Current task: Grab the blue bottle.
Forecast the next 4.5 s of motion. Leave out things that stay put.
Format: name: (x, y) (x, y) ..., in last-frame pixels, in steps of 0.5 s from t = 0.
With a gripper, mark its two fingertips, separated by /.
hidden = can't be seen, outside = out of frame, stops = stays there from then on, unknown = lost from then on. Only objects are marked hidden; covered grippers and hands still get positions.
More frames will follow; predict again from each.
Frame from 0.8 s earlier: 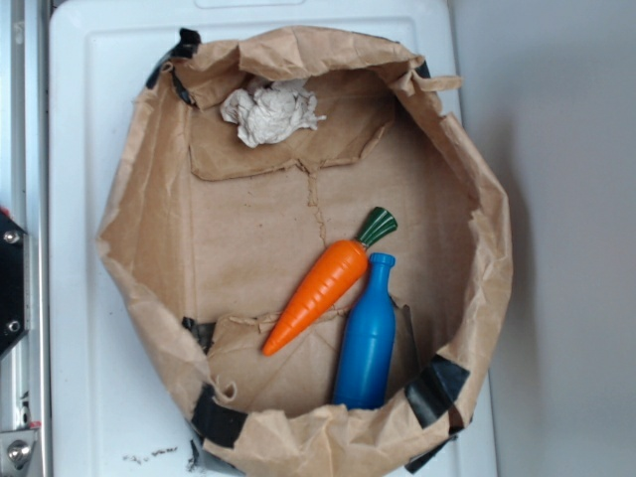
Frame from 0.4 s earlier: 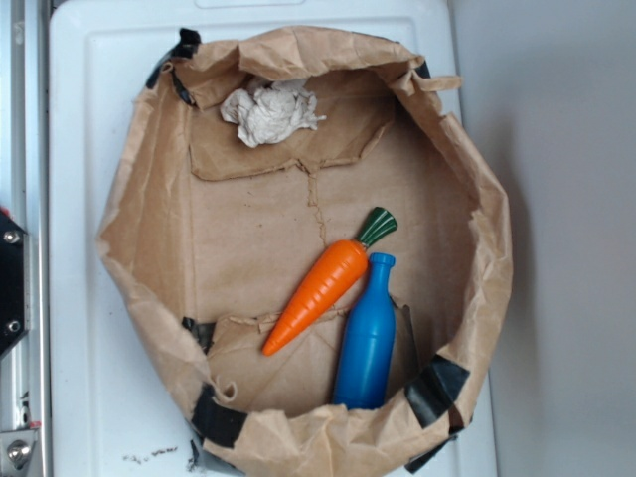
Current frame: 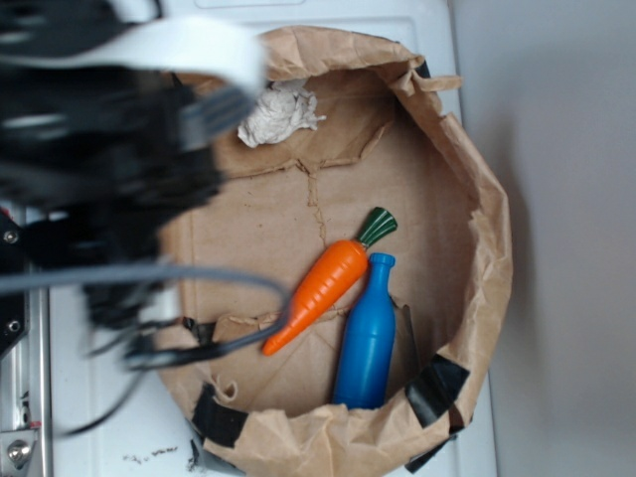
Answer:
blue plastic bottle: (367, 338) (367, 338) (367, 338) (367, 338) (367, 338) (367, 338) hidden hidden (384, 318) (384, 266)
orange toy carrot: (327, 283) (327, 283) (327, 283) (327, 283) (327, 283) (327, 283) (327, 283) (324, 280) (307, 266) (298, 257)
black robot gripper: (124, 273)/(129, 114) (294, 261)/(292, 108) (404, 258)/(388, 108) (411, 275)/(359, 138) (389, 295)/(315, 176) (375, 339)/(312, 226) (370, 383)/(343, 288) (404, 357)/(358, 317) (414, 325)/(366, 289) (429, 265)/(376, 219)

